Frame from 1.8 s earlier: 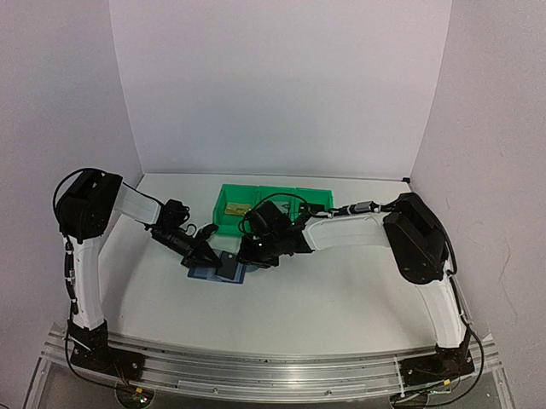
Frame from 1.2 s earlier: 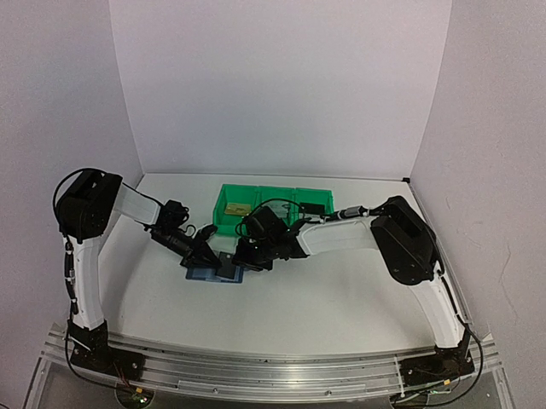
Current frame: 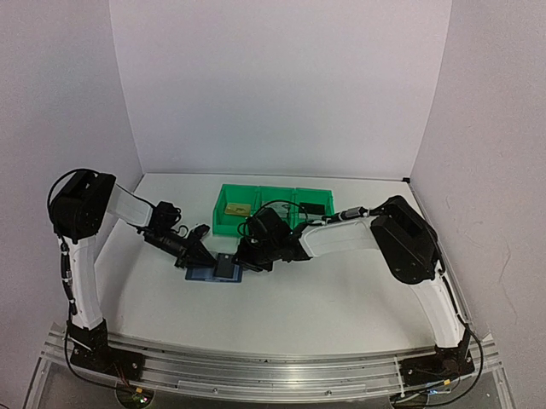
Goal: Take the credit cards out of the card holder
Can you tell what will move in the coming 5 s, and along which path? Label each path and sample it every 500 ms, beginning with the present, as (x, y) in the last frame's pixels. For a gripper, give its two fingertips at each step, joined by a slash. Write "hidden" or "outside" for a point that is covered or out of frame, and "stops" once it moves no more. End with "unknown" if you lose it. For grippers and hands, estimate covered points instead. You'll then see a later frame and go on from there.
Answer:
black credit card: (224, 266) (224, 266) (225, 265) (225, 265) (218, 262) (206, 260) (206, 258) (206, 256) (208, 252) (211, 240) (211, 224)
robot's left gripper: (214, 264)/(215, 263) (215, 266)/(219, 261) (218, 265)/(219, 264) (218, 264)/(218, 264) (210, 260)/(210, 260) (199, 256)/(199, 256) (198, 255)/(198, 255) (200, 253)/(200, 253) (201, 251)/(201, 251) (202, 238)/(202, 238) (202, 222)/(202, 222)
robot's right gripper: (233, 262)/(240, 264) (234, 262)/(240, 264) (234, 262)/(240, 264) (234, 262)/(240, 265) (234, 263)/(240, 265) (234, 262)/(240, 264) (230, 264)/(239, 266) (206, 272)/(224, 262) (200, 275)/(216, 253) (208, 264)/(229, 244) (218, 224)/(230, 229)

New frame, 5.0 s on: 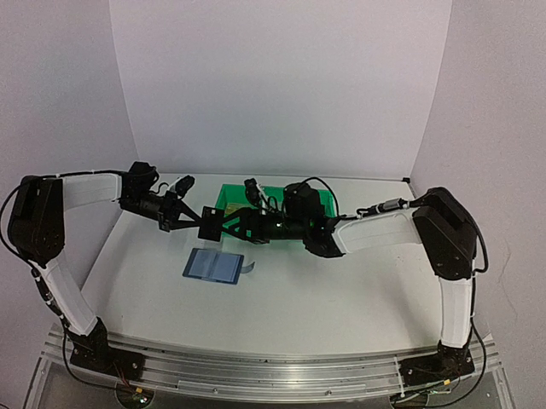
black credit card: (211, 224) (218, 227) (224, 240) (217, 229) (217, 227) (217, 227) (216, 219) (218, 203) (222, 201) stops
robot's left gripper: (202, 222)/(202, 222) (208, 224)/(208, 224) (197, 194)/(191, 196) (214, 210)/(202, 224) (212, 219)/(205, 225) (210, 219)/(209, 220) (205, 222)/(205, 222) (210, 199)/(210, 199) (210, 200)/(210, 200) (211, 198)/(211, 198) (207, 209)/(213, 192)
robot's right gripper: (218, 224)/(230, 229) (215, 233)/(218, 235) (222, 248)/(222, 248) (220, 239)/(220, 239) (220, 234)/(220, 234) (219, 236)/(219, 236) (228, 220)/(243, 202) (204, 222)/(216, 201) (221, 214)/(225, 204) (224, 204)/(224, 204) (242, 204)/(242, 204)

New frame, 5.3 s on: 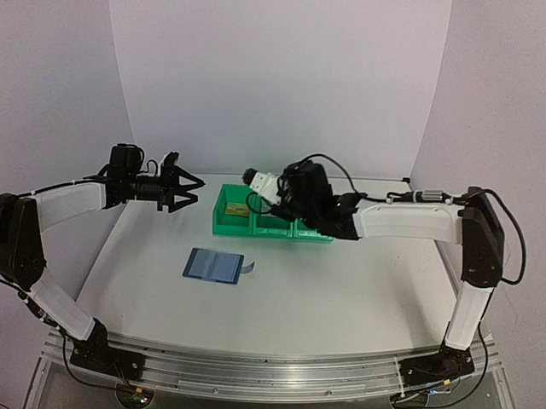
black credit card: hidden (317, 194) (317, 208) (316, 209) (315, 210) (314, 213) (311, 218) (312, 218) (311, 211) stops
robot's left gripper: (197, 198)/(203, 184) (196, 191)/(208, 183) (206, 209)/(220, 203) (209, 213)/(223, 206) (210, 211)/(223, 205) (212, 213)/(226, 207) (217, 211)/(230, 204) stops
robot's right gripper: (278, 183)/(278, 183) (301, 177)/(301, 177) (313, 199)/(313, 199) (314, 199)/(314, 199) (313, 200)/(313, 200) (313, 200)/(313, 200) (311, 199)/(311, 199) (309, 208)/(306, 197) (305, 206)/(304, 187) (304, 169)/(305, 168) (307, 206)/(307, 206)

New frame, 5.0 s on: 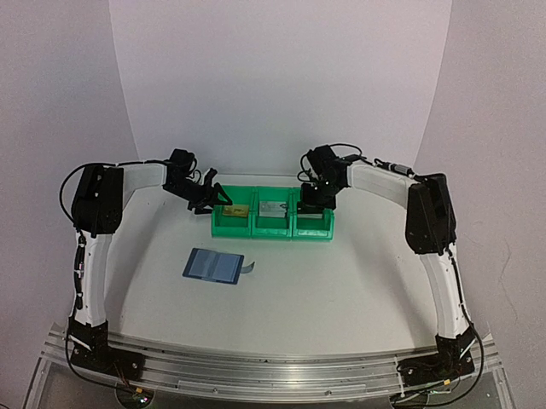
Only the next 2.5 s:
robot's left gripper: (219, 211)/(231, 204) (219, 212)/(231, 204) (219, 212)/(231, 204) (219, 212)/(231, 204) (217, 207)/(229, 200) (149, 177)/(169, 177)
robot's right gripper: (307, 209)/(307, 209) (304, 219)/(304, 219) (302, 212)/(302, 212) (302, 212)/(302, 212) (312, 177)/(312, 177) (394, 187)/(418, 194)

